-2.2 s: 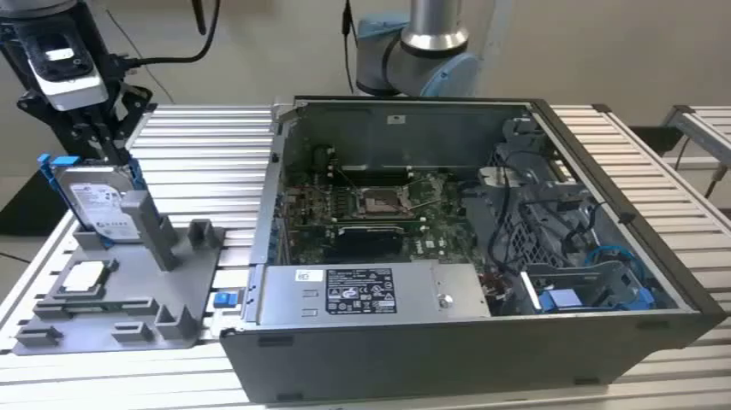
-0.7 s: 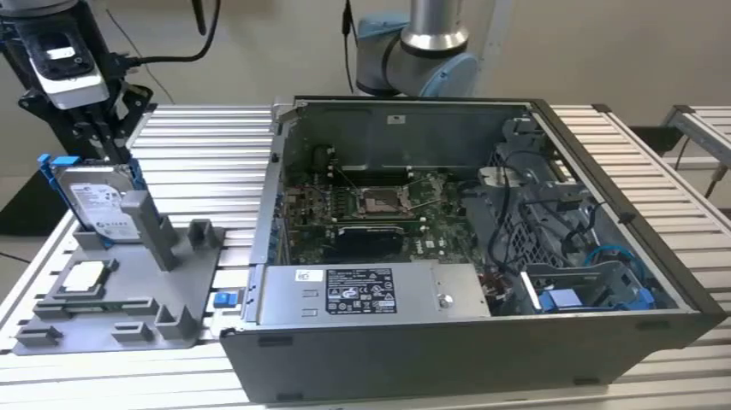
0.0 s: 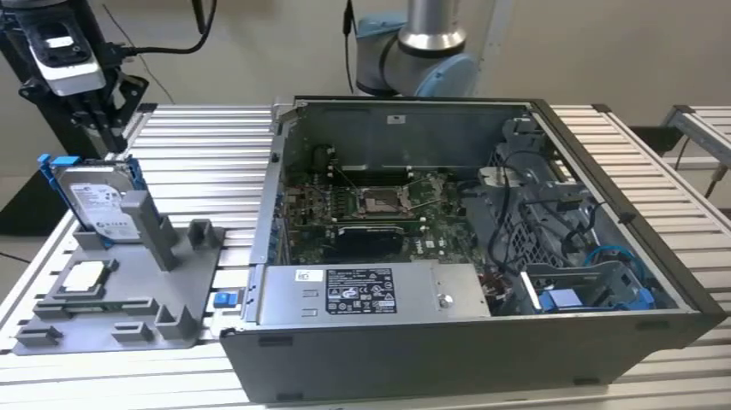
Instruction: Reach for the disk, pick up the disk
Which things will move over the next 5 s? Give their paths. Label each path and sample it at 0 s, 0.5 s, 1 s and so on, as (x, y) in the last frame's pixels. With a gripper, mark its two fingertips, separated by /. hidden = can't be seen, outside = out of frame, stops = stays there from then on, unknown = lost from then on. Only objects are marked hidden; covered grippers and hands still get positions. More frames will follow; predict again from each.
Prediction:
gripper: (119, 150)/(119, 150) (103, 149)/(103, 149) (85, 149)/(85, 149) (66, 150)/(66, 150) (54, 151)/(54, 151) (55, 154)/(55, 154) stops

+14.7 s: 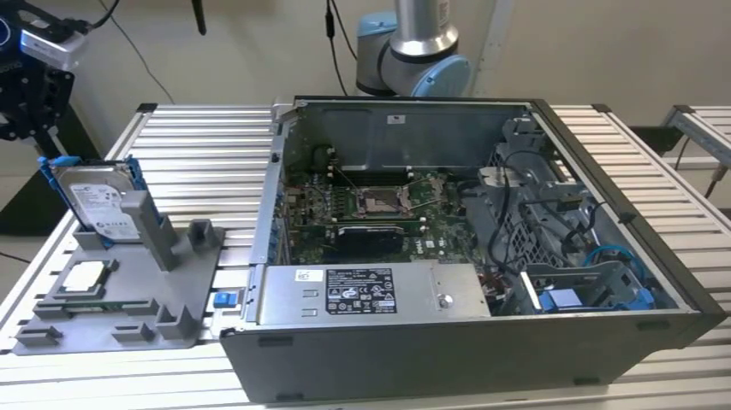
gripper: (52, 158)/(52, 158) (52, 158)/(52, 158) (52, 158)/(52, 158) (52, 158)/(52, 158) (52, 159)/(52, 159) (55, 158)/(55, 158) (60, 157)/(60, 157) (63, 156)/(63, 156) (63, 156)/(63, 156) (63, 156)/(63, 156) (80, 129)/(31, 169)

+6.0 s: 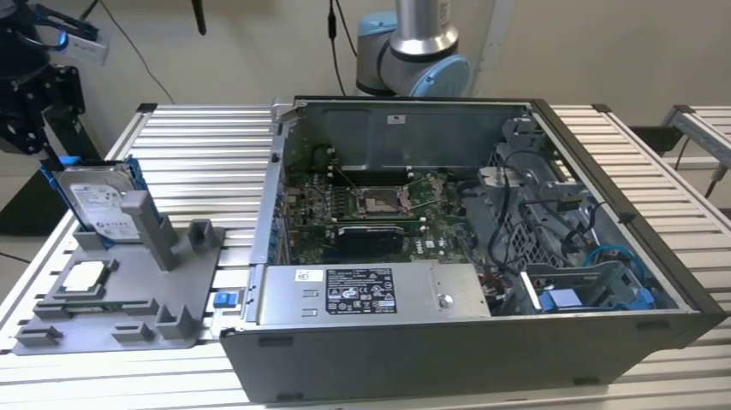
gripper: (85, 134)/(39, 175) (86, 140)/(42, 181) (87, 145)/(47, 186) (89, 150)/(54, 191) (92, 155)/(59, 196) (95, 160)/(63, 201) (98, 165)/(67, 206) (100, 167)/(69, 209) stops

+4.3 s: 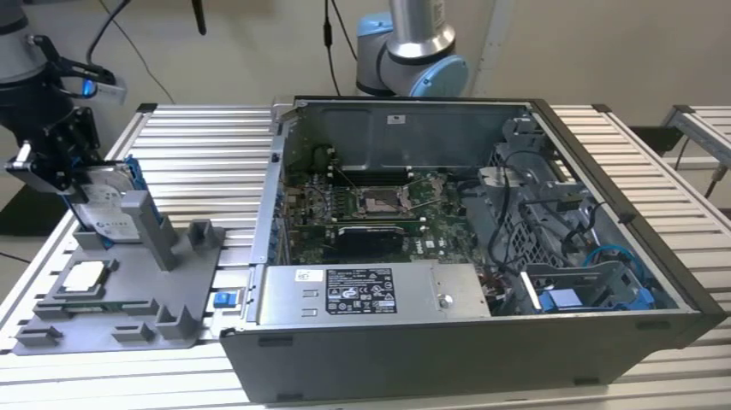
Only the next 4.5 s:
gripper: (100, 168)/(70, 210) (101, 170)/(71, 212) (102, 170)/(72, 212) (92, 197)/(92, 197) stops

